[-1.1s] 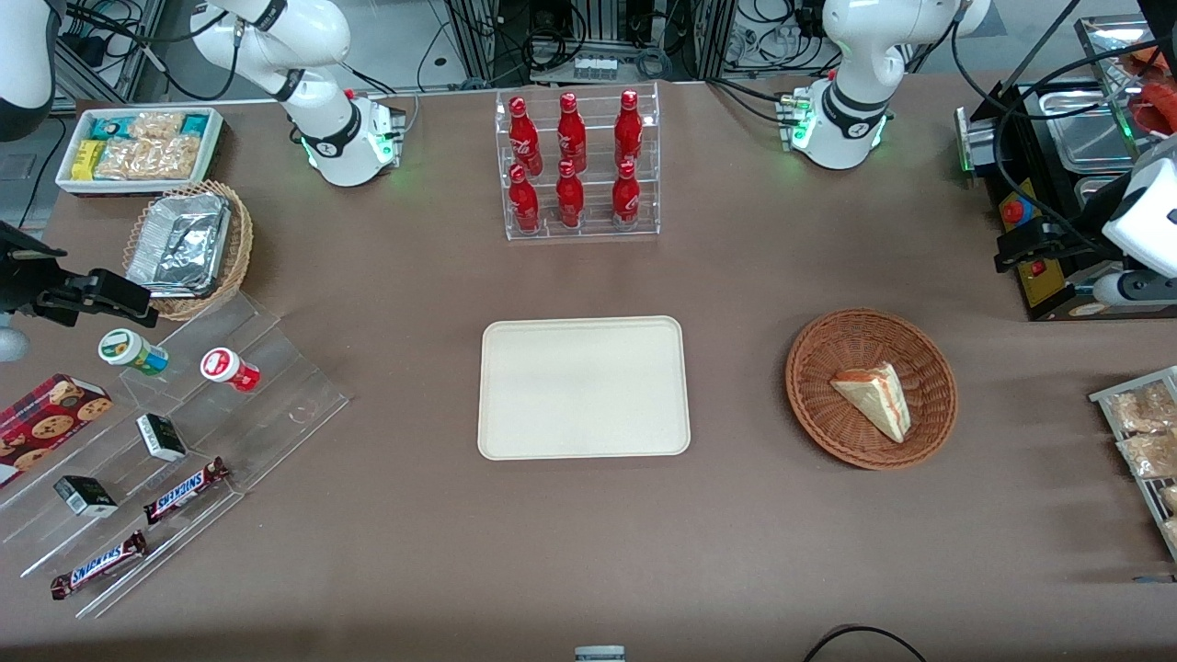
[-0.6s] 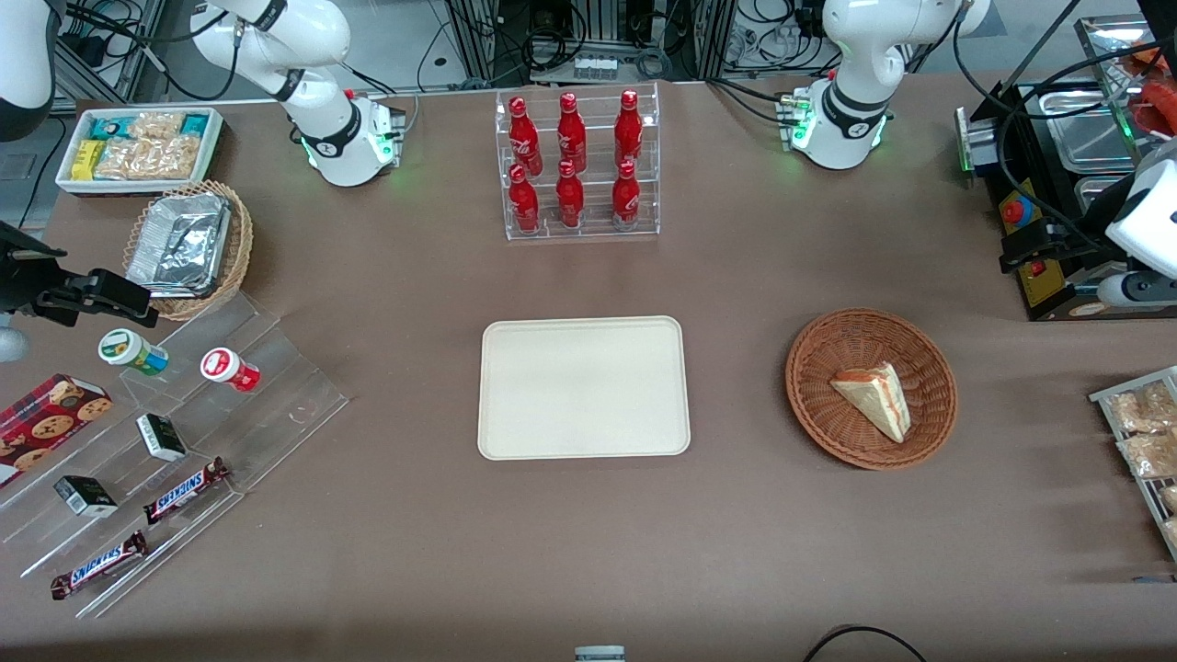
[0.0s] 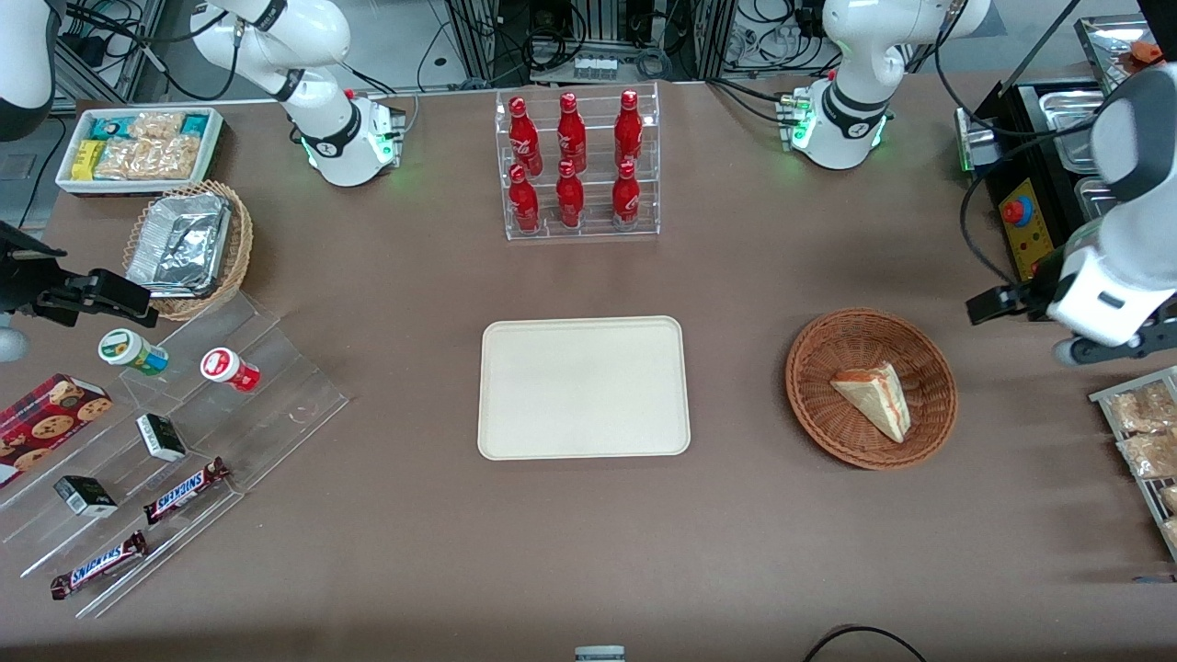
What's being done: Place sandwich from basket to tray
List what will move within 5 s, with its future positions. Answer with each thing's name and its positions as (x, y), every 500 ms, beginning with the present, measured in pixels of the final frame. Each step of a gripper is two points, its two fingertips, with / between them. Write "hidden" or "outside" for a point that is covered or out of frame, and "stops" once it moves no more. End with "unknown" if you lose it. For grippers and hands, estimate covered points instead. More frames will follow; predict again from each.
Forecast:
triangular sandwich: (875, 397) (875, 397) (875, 397) (875, 397) (875, 397) (871, 390) (866, 382) (813, 378) (705, 380) (619, 384) (595, 384)
gripper: (975, 318)/(1041, 303) (933, 364)/(985, 336) (895, 387)/(935, 355) (876, 386)/(912, 355) (866, 391)/(901, 361) (873, 390)/(886, 378) (869, 381)/(877, 374) (818, 343)/(826, 339) (695, 343)/(704, 340) (606, 358)/(614, 357) (581, 355)/(588, 355)

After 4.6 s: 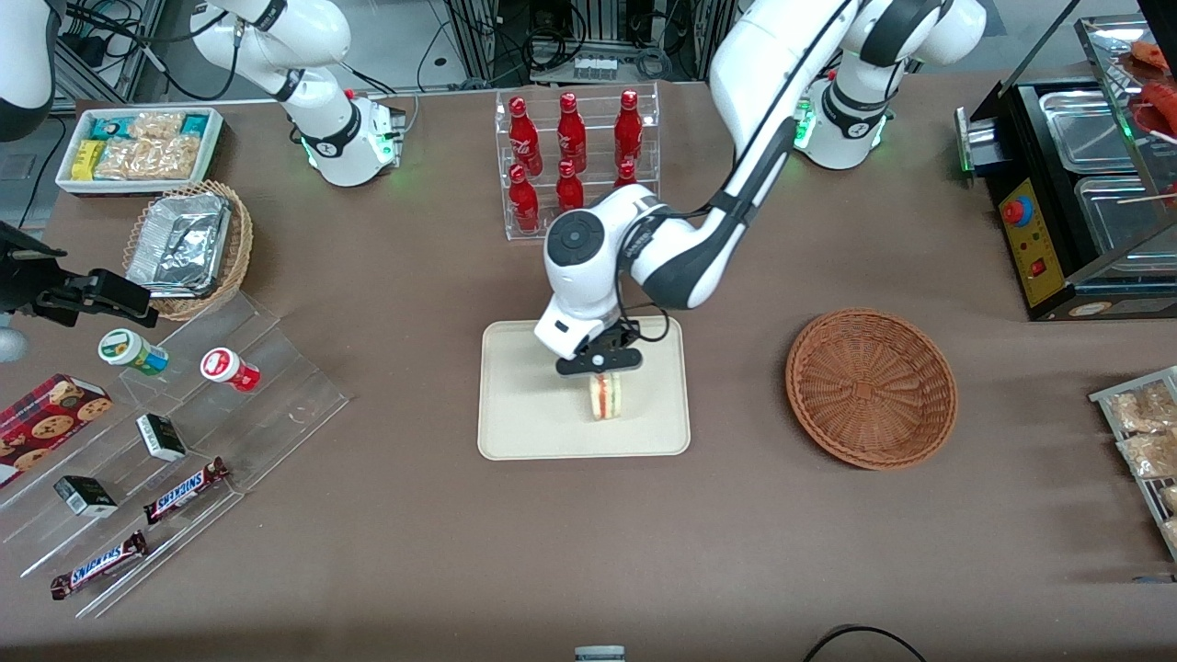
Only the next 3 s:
triangular sandwich: (605, 384) (593, 384) (581, 383) stops
gripper: (599, 356)/(607, 355) (580, 357)/(587, 356) (569, 361)/(593, 359) (579, 356)/(633, 342) (697, 335)/(759, 311) (835, 302)/(905, 283) (964, 266)/(1038, 258)

